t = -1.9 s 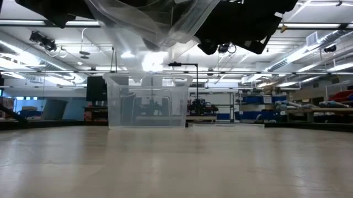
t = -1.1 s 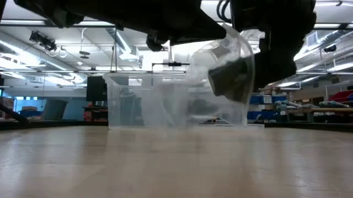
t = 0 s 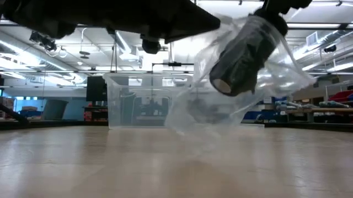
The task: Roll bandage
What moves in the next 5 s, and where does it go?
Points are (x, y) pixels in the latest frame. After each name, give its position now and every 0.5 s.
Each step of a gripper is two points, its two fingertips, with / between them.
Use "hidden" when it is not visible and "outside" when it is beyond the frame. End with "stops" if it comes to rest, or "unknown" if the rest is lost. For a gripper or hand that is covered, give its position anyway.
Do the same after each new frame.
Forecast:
black bandage roll: (248, 54) (226, 55) (226, 33) (227, 29) (224, 29) (226, 23) (227, 19) (223, 31) (216, 45) (214, 56) (195, 64)
clear zipper bag: (232, 83) (216, 80) (216, 62) (215, 61) (214, 61) (217, 50) (221, 37) (218, 34) (212, 41) (211, 51) (195, 59)
robot's left gripper: (220, 25)/(220, 25) (189, 22)/(189, 22) outside outside outside outside outside outside outside outside outside
robot's right gripper: (271, 16)/(252, 51) outside/(264, 5) (286, 13)/(274, 32) (282, 17)/(270, 35) (278, 28)/(268, 44) (267, 41)/(261, 49) (257, 5)/(257, 5) outside (259, 9)/(259, 9) (274, 21)/(274, 21) outside

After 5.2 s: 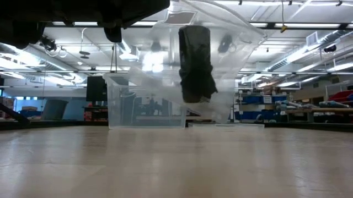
black bandage roll: (196, 64) (197, 74) (198, 84) (197, 89) (196, 86) (195, 92) (200, 101) (202, 100) (204, 100) (205, 100) (192, 98)
clear zipper bag: (196, 61) (195, 67) (194, 72) (195, 75) (194, 74) (196, 78) (204, 84) (205, 84) (206, 83) (206, 83) (194, 84)
robot's left gripper: (168, 1)/(168, 1) (173, 17)/(173, 17) (173, 18)/(173, 18) (174, 19)/(174, 19) (175, 18)/(175, 18) (174, 9)/(174, 9) (180, 21)/(181, 19) (185, 30)/(188, 22) (193, 33)/(196, 25) (197, 30)/(197, 29) (197, 30)/(197, 30)
robot's right gripper: outside (186, 2)/(185, 9) (182, 7)/(181, 14) (181, 15)/(181, 18) (181, 18)/(181, 19) (192, 24)/(192, 25) (200, 32)/(200, 32) (201, 29)/(201, 29) (201, 26)/(200, 27) (202, 26)/(201, 26) (210, 30)/(210, 31)

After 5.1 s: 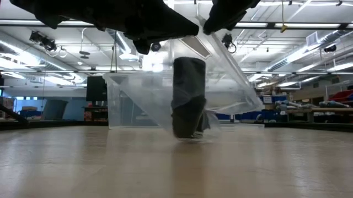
black bandage roll: (189, 97) (183, 92) (189, 90) (191, 89) (182, 88) (175, 80) (173, 77) (172, 76) (176, 78) (191, 85) (201, 94)
clear zipper bag: (191, 84) (192, 79) (195, 77) (196, 75) (187, 70) (177, 63) (174, 61) (176, 61) (183, 63) (196, 69) (210, 82)
robot's left gripper: (197, 29)/(197, 29) (197, 22)/(197, 22) (197, 20)/(197, 20) (198, 14)/(198, 14) (197, 10)/(197, 10) (197, 4)/(197, 4) (197, 1)/(197, 1) outside outside outside (214, 12)/(214, 7)
robot's right gripper: (212, 31)/(211, 32) (225, 33)/(223, 36) (207, 1)/(205, 12) (203, 10)/(202, 13) (206, 17)/(206, 18) (225, 39)/(225, 39) (233, 12)/(232, 16) outside/(207, 10) (202, 3)/(202, 4) (213, 6)/(213, 6) (227, 22)/(227, 22)

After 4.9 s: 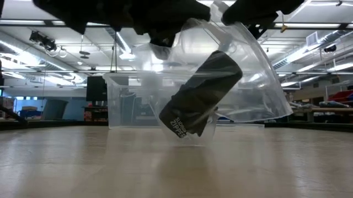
black bandage roll: (200, 94) (203, 95) (206, 97) (208, 98) (210, 100) (212, 101) (218, 104) (225, 108) (227, 109) (221, 110) (223, 113)
clear zipper bag: (210, 81) (213, 82) (216, 83) (219, 83) (221, 85) (223, 86) (232, 89) (240, 93) (239, 94) (232, 96) (235, 99)
robot's left gripper: (208, 16)/(208, 11) (222, 5)/(222, 1) outside (214, 12)/(213, 2) (218, 15)/(218, 5) (219, 20)/(219, 16) (222, 25)/(222, 25) (221, 34)/(221, 34) (222, 31)/(222, 31) (223, 30)/(223, 30) (227, 17)/(227, 17)
robot's right gripper: (226, 20)/(226, 20) (228, 23)/(228, 23) (230, 29)/(230, 29) (229, 26)/(229, 26) (229, 29)/(229, 29) (229, 30)/(229, 30) (231, 33)/(231, 33) (237, 8)/(232, 23) (228, 29)/(226, 35) (229, 38)/(229, 39) (244, 50)/(243, 51)

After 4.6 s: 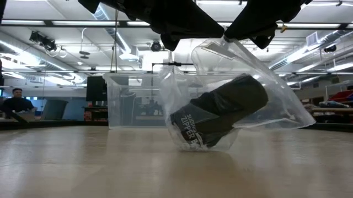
black bandage roll: (220, 111) (224, 114) (229, 117) (228, 117) (233, 118) (236, 112) (238, 107) (241, 102) (247, 100) (229, 107) (225, 108)
clear zipper bag: (231, 97) (236, 100) (242, 103) (242, 105) (246, 105) (246, 100) (246, 94) (246, 90) (252, 88) (229, 90) (232, 86)
robot's left gripper: (223, 30)/(223, 30) (226, 20)/(226, 20) (222, 32)/(223, 23) (235, 45)/(236, 36) (236, 44)/(236, 44) (237, 45)/(237, 45) (233, 28)/(233, 28) (232, 31)/(232, 31) (231, 33)/(231, 33) (230, 32)/(230, 32) (231, 25)/(231, 25)
robot's right gripper: (230, 39)/(230, 40) (245, 54)/(245, 55) (243, 45)/(242, 45) (240, 41)/(239, 41) (244, 43)/(244, 44) (259, 56)/(259, 57) (283, 59)/(282, 60) (309, 69)/(308, 70) (333, 77)/(332, 78) (347, 82)/(339, 87) (303, 66)/(289, 75)

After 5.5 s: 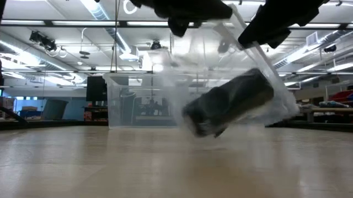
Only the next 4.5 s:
black bandage roll: (228, 103) (208, 80) (211, 85) (178, 37) (165, 58) (157, 95) (152, 108) (149, 114) stops
clear zipper bag: (223, 76) (208, 57) (205, 59) (177, 24) (163, 49) (153, 90) (145, 100) (138, 102) stops
clear plastic bin: (147, 101) (147, 101) (147, 101) (147, 101) (143, 100) (138, 99) (135, 97) (132, 95) stops
robot's left gripper: (231, 13)/(231, 13) outside outside outside outside outside outside outside outside (106, 28)/(105, 24)
robot's right gripper: (242, 41)/(239, 48) (232, 33)/(232, 33) (228, 31)/(228, 31) (206, 7)/(206, 7) (173, 13)/(173, 13) (164, 81)/(164, 81) (155, 61)/(155, 61) (158, 52)/(159, 64) (169, 62)/(170, 62) (174, 63)/(175, 63)

